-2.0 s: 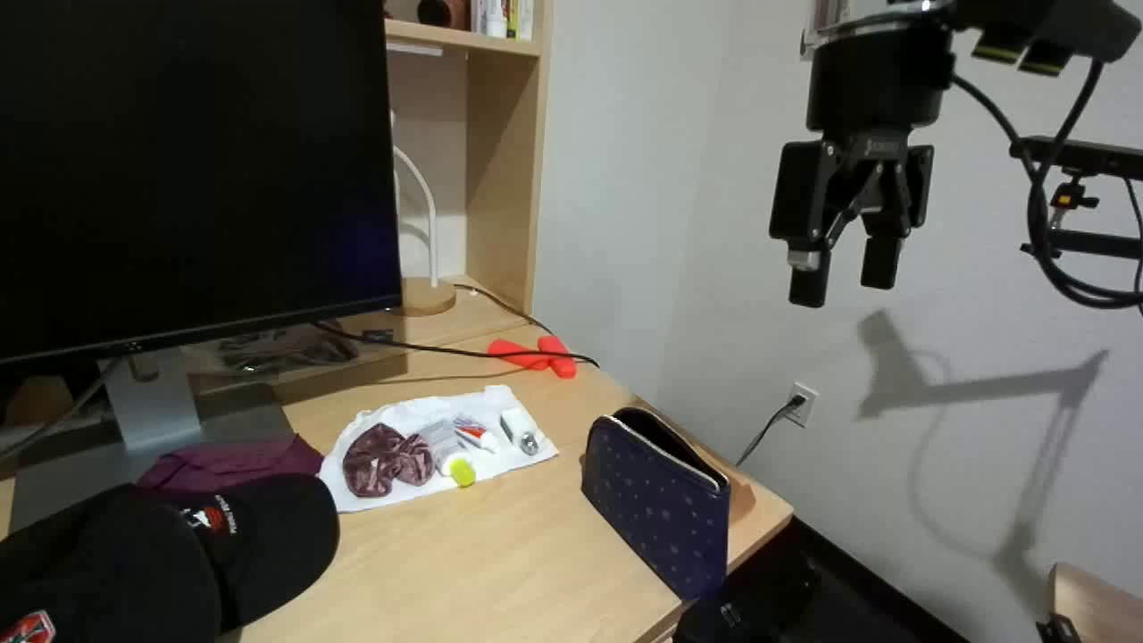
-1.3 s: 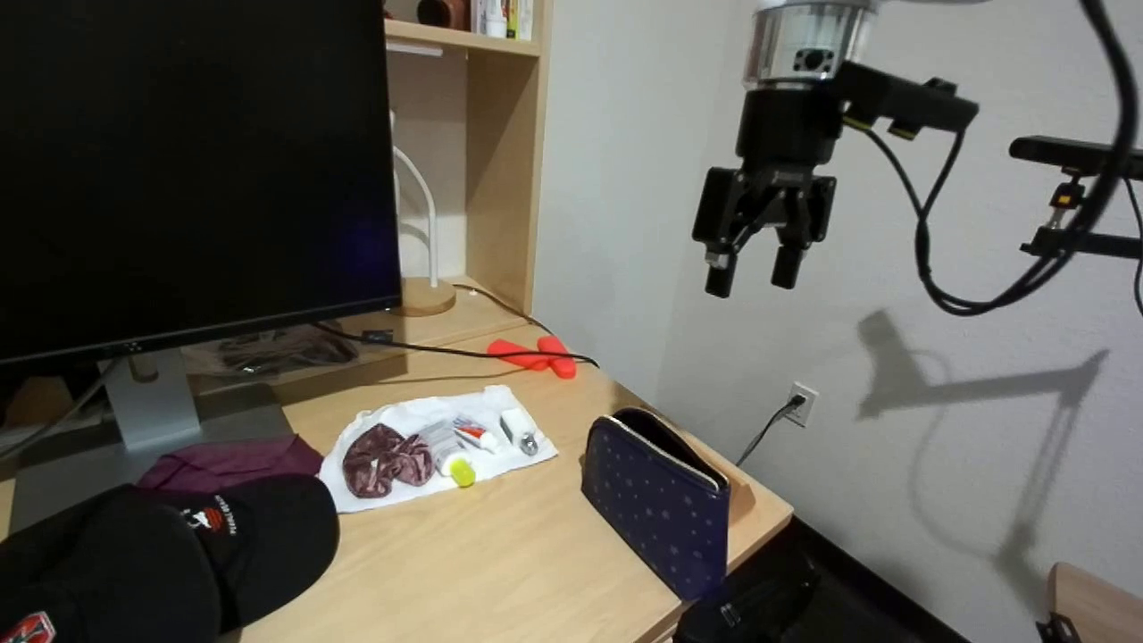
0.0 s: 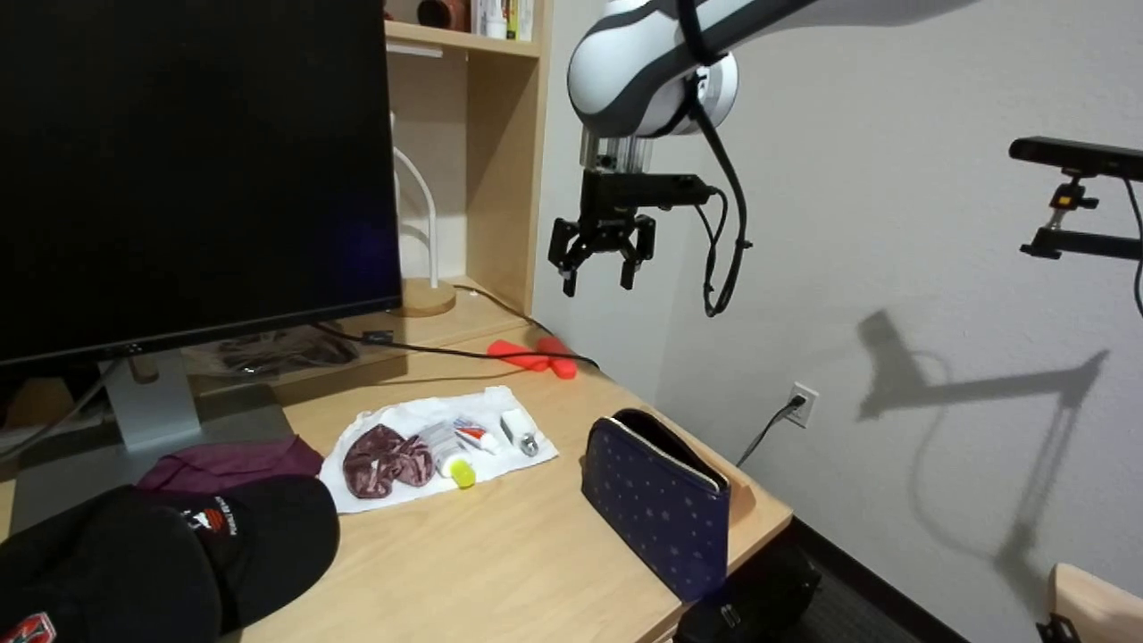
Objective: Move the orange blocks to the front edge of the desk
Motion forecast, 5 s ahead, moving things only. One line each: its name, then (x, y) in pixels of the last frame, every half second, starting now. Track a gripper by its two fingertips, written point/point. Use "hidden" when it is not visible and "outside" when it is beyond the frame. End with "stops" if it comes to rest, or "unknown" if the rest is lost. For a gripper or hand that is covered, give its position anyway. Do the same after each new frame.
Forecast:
gripper: (625, 287)/(572, 293) (618, 308)/(563, 306) (605, 319)/(554, 317) (593, 332)/(545, 332) (600, 343)/(552, 343) (599, 353)/(551, 353) (605, 357)/(557, 359) (607, 358)/(559, 361) (613, 366)/(565, 371) (611, 371)/(564, 377) (606, 370)/(577, 375)

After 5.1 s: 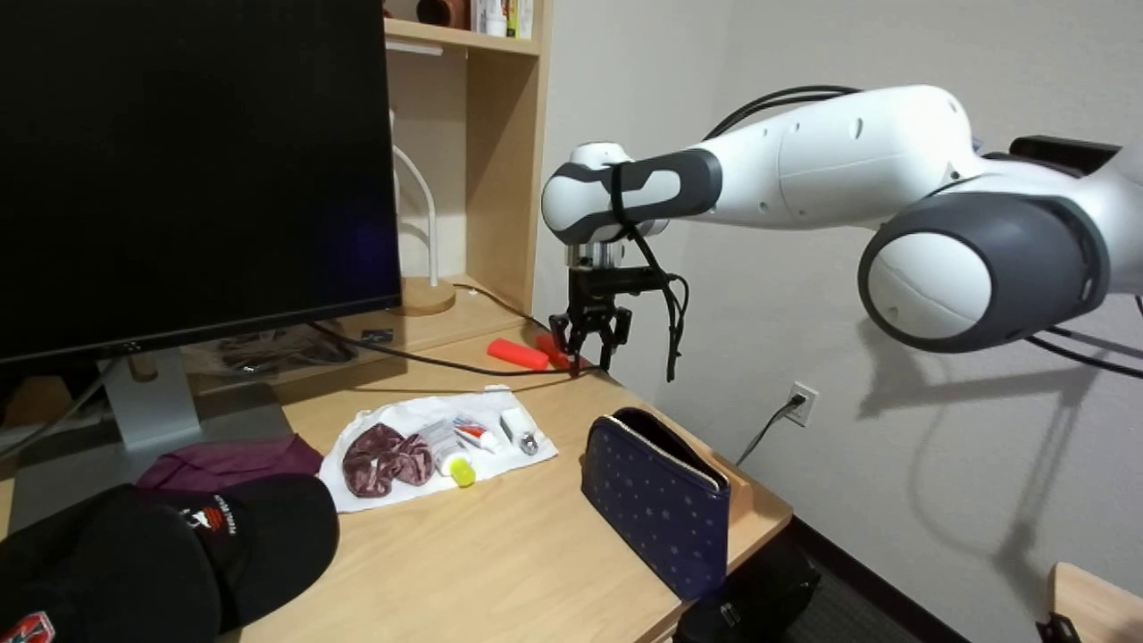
orange block: (555, 354) (563, 355) (563, 355) (563, 355) (561, 354) (564, 297) (570, 232) (570, 203) (571, 202) (603, 200) (645, 213)
gripper: (605, 369)/(578, 374) (603, 363)/(560, 371) (597, 351)/(555, 363) (588, 359)/(559, 369) (581, 361)/(565, 367) (587, 310)/(570, 314) (600, 239)/(582, 241) (596, 213)/(576, 215) (599, 215)/(579, 217) (624, 214)/(604, 216) (676, 221)/(656, 223)

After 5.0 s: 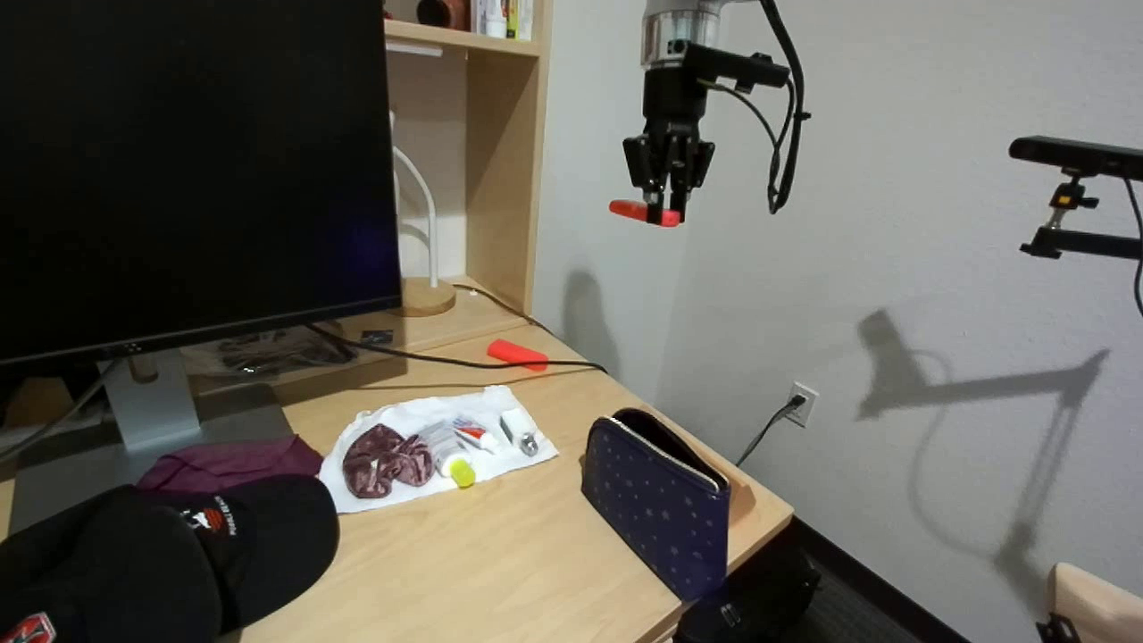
orange block: (645, 213) (668, 250) (656, 261) (618, 323) (610, 399) (604, 444) (590, 556) (610, 602) (615, 616) (615, 613) (618, 605)
gripper: (676, 221)/(656, 223) (707, 258)/(690, 261) (696, 265)/(679, 267) (666, 329)/(650, 337) (670, 399)/(655, 413) (664, 440)/(643, 458) (642, 568)/(612, 597) (665, 630)/outside outside outside (674, 630)/outside

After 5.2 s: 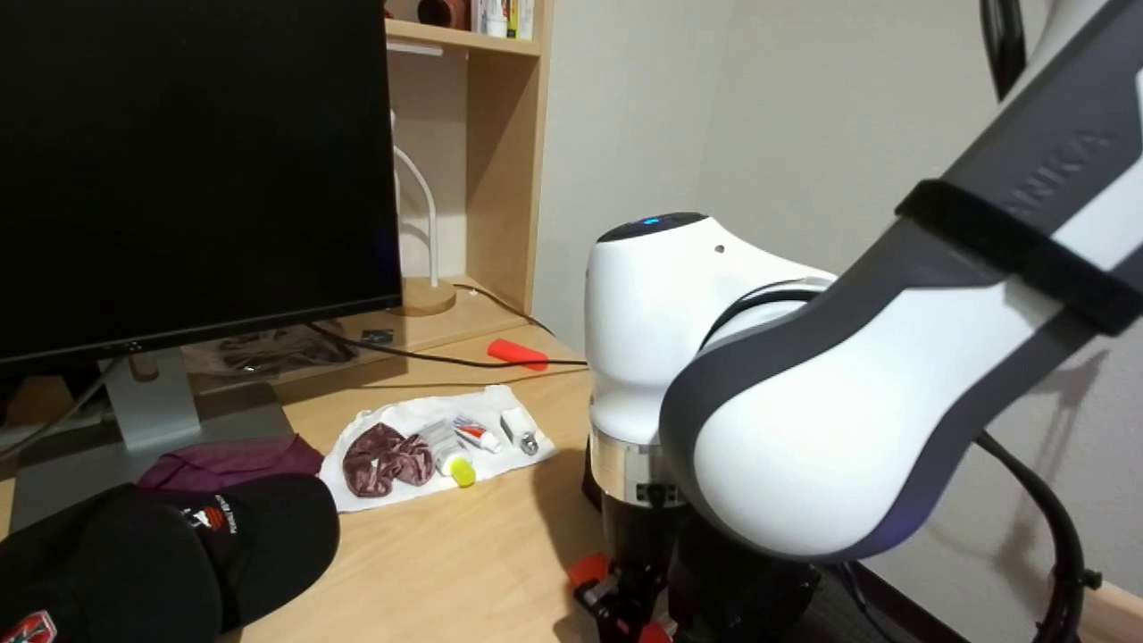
gripper: (678, 623)/outside (707, 592)/outside (767, 392)/(713, 455) (773, 293)/(721, 327) (767, 290)/(716, 318) (729, 268)/(682, 292) (625, 268)/(586, 291) (583, 278)/(545, 301) (575, 299)/(541, 324) (560, 332)/(531, 359) (557, 345)/(528, 370)

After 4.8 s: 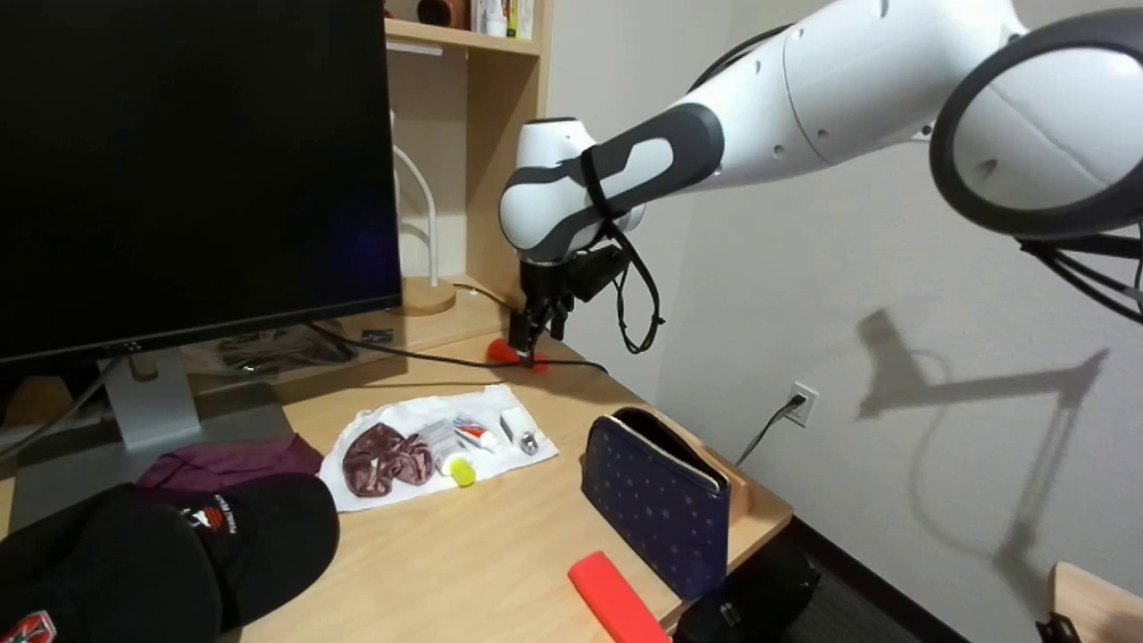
gripper: (557, 340)/(529, 366) (553, 357)/(529, 375) (548, 362)/(539, 368) (549, 354)/(538, 361) (555, 343)/(529, 360) (558, 327)/(526, 346) (555, 336)/(523, 355) (551, 349)/(519, 369) (548, 354)/(519, 376) stops

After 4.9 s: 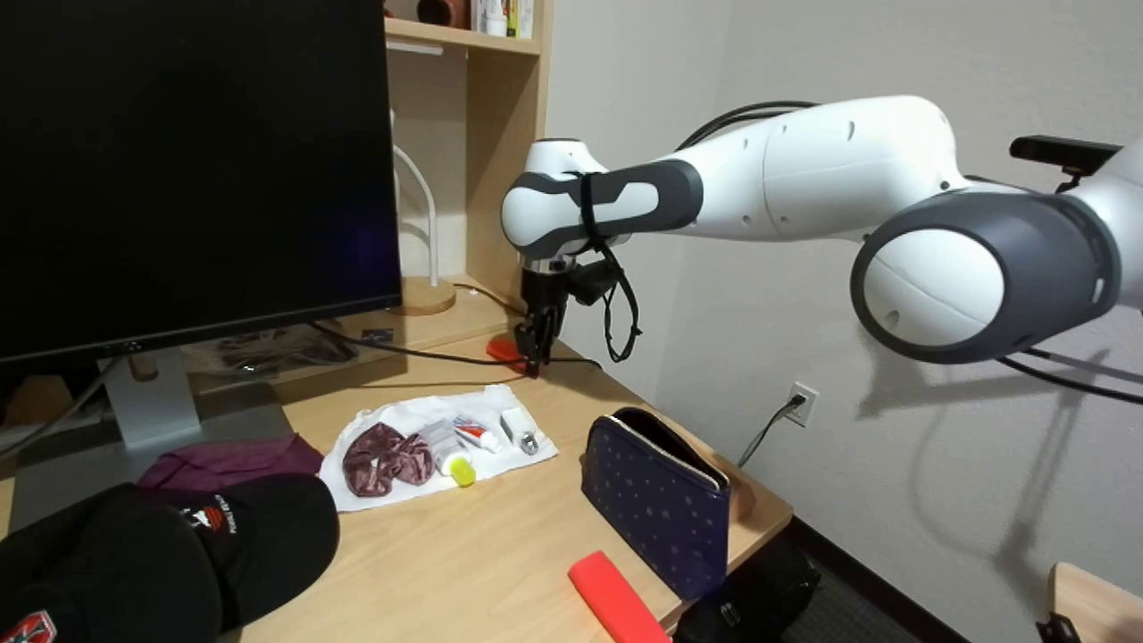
orange block: (518, 354) (542, 292) (547, 229) (541, 198) (541, 202) (560, 202) (573, 232) (595, 299) (597, 298) (597, 335) (618, 397)
gripper: (544, 364)/(534, 374) (570, 302)/(559, 308) (576, 236)/(561, 240) (569, 214)/(551, 217) (569, 217)/(551, 220) (588, 215)/(570, 219) (608, 238)/(590, 241) (641, 307)/(629, 315) (643, 307)/(630, 315) (643, 339)/(629, 350) (678, 440)/(655, 461)

